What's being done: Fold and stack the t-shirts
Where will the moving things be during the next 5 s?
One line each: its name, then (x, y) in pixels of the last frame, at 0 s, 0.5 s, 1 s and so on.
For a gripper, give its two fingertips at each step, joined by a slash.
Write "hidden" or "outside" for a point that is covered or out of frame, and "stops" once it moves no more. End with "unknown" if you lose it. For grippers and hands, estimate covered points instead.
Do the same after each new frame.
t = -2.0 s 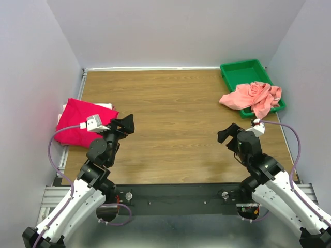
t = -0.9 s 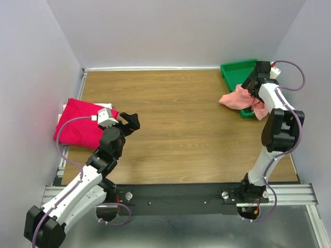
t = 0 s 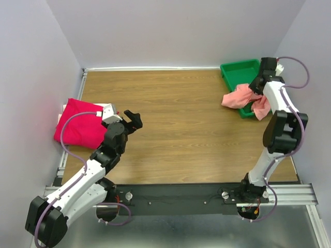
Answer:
salmon pink t-shirt: (253, 98) (260, 84) (207, 76) (173, 130) (181, 131) (182, 131) (183, 122) (181, 120) stops
robot's left gripper: (123, 120)/(138, 114) (130, 120)/(145, 115) (128, 119)/(142, 115) (130, 124)/(144, 119) (144, 146)/(157, 143) (150, 153)/(164, 150) (146, 125)/(159, 119) (140, 132)/(155, 127) (148, 155)/(162, 150) (154, 153)/(154, 153) (152, 143)/(152, 143)
robot's right gripper: (254, 90)/(254, 90) (258, 48)/(258, 48) (220, 21)/(220, 21) (216, 76)/(216, 76) (223, 104)/(238, 113) (217, 128)/(232, 135) (217, 129)/(232, 136) (217, 130)/(231, 138) (217, 131)/(231, 138) (215, 131)/(229, 138) (203, 136)/(214, 139)

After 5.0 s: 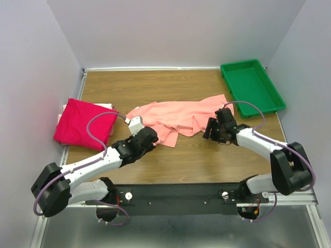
salmon pink t-shirt: (181, 120) (181, 120) (180, 119) (185, 120) (188, 122) (174, 103) (173, 43) (172, 82) (173, 110) (173, 113) (173, 113)
robot's left gripper: (152, 143)/(152, 143) (149, 142)/(149, 142) (147, 139)/(147, 139) (138, 113)/(138, 113) (80, 78)/(80, 78) (108, 41)/(108, 41) outside (124, 105)/(124, 105) (117, 129)/(130, 120) (124, 128)/(137, 120) (137, 134)/(151, 129)
robot's right gripper: (203, 136)/(214, 139) (205, 129)/(210, 131) (213, 128)/(213, 128) (241, 100)/(241, 100) (320, 77)/(320, 77) (257, 52)/(257, 52) (252, 15)/(252, 15) (233, 93)/(233, 93) (231, 123)/(244, 128) (218, 121)/(234, 127) (210, 131)/(226, 136)

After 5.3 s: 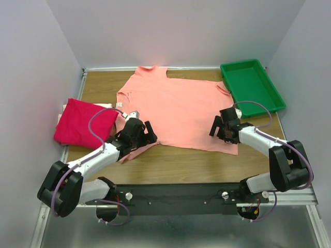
salmon pink t-shirt: (173, 113) (173, 113) (174, 114) (175, 118) (175, 118) (174, 116) (174, 116) (174, 116) (174, 116) (174, 119) (173, 122)
robot's left gripper: (141, 141)/(156, 137) (141, 148)/(153, 145) (151, 153)/(158, 153) (163, 165)/(165, 166) (153, 151)/(153, 151) (135, 124)/(147, 123) (137, 130)/(153, 127) (138, 139)/(146, 137) (142, 135)/(142, 135) (150, 159)/(150, 159) (143, 179)/(161, 177)

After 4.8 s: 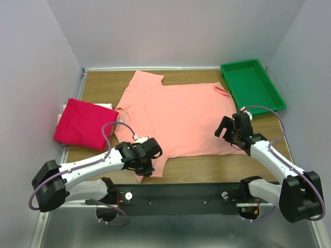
salmon pink t-shirt: (173, 121) (173, 123) (173, 123) (173, 123) (172, 123) (172, 123) (172, 123) (172, 123) (174, 118) (174, 115) (174, 114)
robot's left gripper: (150, 175)/(151, 174) (152, 161)/(171, 159) (133, 115)/(148, 108) (133, 114)/(148, 110) (130, 113)/(145, 109) (130, 113)/(145, 109) (132, 101)/(147, 98) (137, 97)/(152, 95) (143, 90)/(156, 88) (146, 84)/(158, 82) (142, 88)/(157, 85)
robot's right gripper: (216, 132)/(231, 139) (216, 132)/(231, 138) (209, 110)/(225, 115) (197, 86)/(211, 89) (203, 86)/(218, 87) (216, 78)/(231, 79) (209, 79)/(225, 79) (207, 91)/(222, 92) (209, 87)/(224, 88) (211, 86)/(225, 87) (216, 78)/(232, 82)

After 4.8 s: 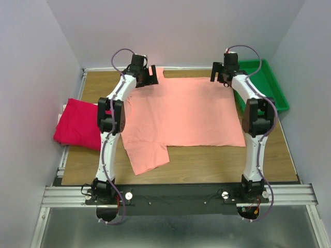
robot's left gripper: (144, 86)/(157, 83) (153, 133)/(169, 133) (148, 175)/(165, 172) (147, 173)/(161, 165) (153, 158)/(159, 154) (153, 160)/(153, 160) (150, 165)/(150, 165) (150, 163)/(150, 163) (150, 162)/(150, 162) (150, 160)/(150, 160) (151, 146)/(151, 146)
robot's right gripper: (212, 79)/(227, 81) (216, 119)/(231, 125) (216, 129)/(230, 136) (215, 130)/(229, 136) (216, 129)/(229, 135) (216, 130)/(230, 136) (220, 137)/(233, 145) (222, 143)/(234, 154) (226, 141)/(235, 151) (231, 146)/(231, 146) (230, 140)/(230, 140)

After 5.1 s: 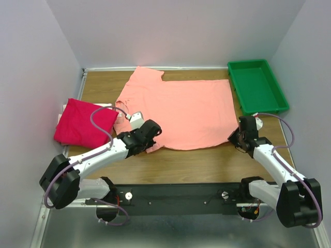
salmon pink t-shirt: (174, 112) (174, 107) (174, 105) (174, 104) (174, 104) (174, 104) (174, 104) (174, 104) (173, 115) (173, 126) (173, 130)
robot's left gripper: (150, 141)/(150, 141) (146, 124)/(146, 124) (145, 113)/(145, 113) (144, 109)/(146, 108) (139, 107)/(155, 104) (147, 109)/(162, 107) (148, 90)/(162, 89) (146, 114)/(160, 111) (150, 131)/(164, 129) (147, 150)/(161, 145) (141, 135)/(156, 128)
robot's right gripper: (230, 138)/(230, 138) (229, 128)/(229, 128) (227, 121)/(227, 121) (227, 116)/(227, 116) (218, 105)/(232, 113) (212, 115)/(226, 122) (213, 113)/(227, 120) (208, 116)/(222, 122) (212, 126)/(226, 133) (216, 139)/(230, 147) (218, 133)/(232, 141)

